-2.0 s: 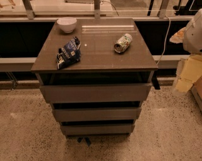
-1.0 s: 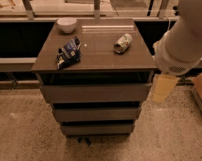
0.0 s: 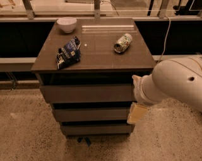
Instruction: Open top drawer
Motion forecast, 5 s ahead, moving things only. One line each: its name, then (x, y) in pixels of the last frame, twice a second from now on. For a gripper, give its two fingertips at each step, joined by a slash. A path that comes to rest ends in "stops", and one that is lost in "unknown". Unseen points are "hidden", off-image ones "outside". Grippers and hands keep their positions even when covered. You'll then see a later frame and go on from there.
grey top drawer: (96, 88) (96, 88) (96, 88) (96, 88) (96, 88) (96, 88) (96, 88) (96, 89) (96, 92) (96, 94) (96, 95)
yellow-fingered robot gripper: (133, 76)/(130, 123) (132, 77)/(129, 123) (125, 81)/(123, 122) (117, 83)/(118, 121) (111, 81)/(114, 116) (110, 81)/(113, 111) (109, 80)/(111, 105) (110, 84)/(112, 104) (110, 90)/(113, 111) (111, 93)/(115, 118) (113, 91)/(119, 124)

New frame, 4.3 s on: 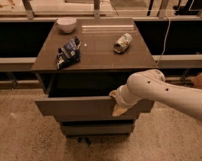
grey top drawer: (96, 94) (96, 95) (96, 95) (96, 95) (96, 95) (96, 95) (96, 95) (96, 99) (96, 101) (96, 102) (96, 103)
yellow-fingered robot gripper: (110, 94)/(114, 115) (112, 92)/(118, 122) (114, 90)/(122, 129) (115, 87)/(125, 131) (114, 89)/(124, 124) (113, 93)/(121, 118) (112, 97)/(117, 117) (111, 105)/(116, 121) (111, 105)/(118, 127) (111, 101)/(121, 134) (111, 97)/(124, 142)

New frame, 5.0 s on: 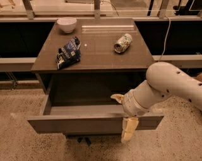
grey top drawer: (96, 103) (96, 103) (96, 103) (96, 103) (96, 103) (96, 103) (96, 103) (96, 103) (96, 106) (96, 108) (96, 109)
yellow-fingered robot gripper: (111, 97)/(124, 142) (114, 97)/(123, 126) (117, 98)/(121, 111) (117, 100)/(119, 102) (112, 101)/(114, 104) (109, 102)/(111, 104) (108, 103)/(110, 106) (104, 109)/(106, 111) (101, 114)/(104, 117) (101, 118)/(104, 121) (105, 115)/(107, 117)

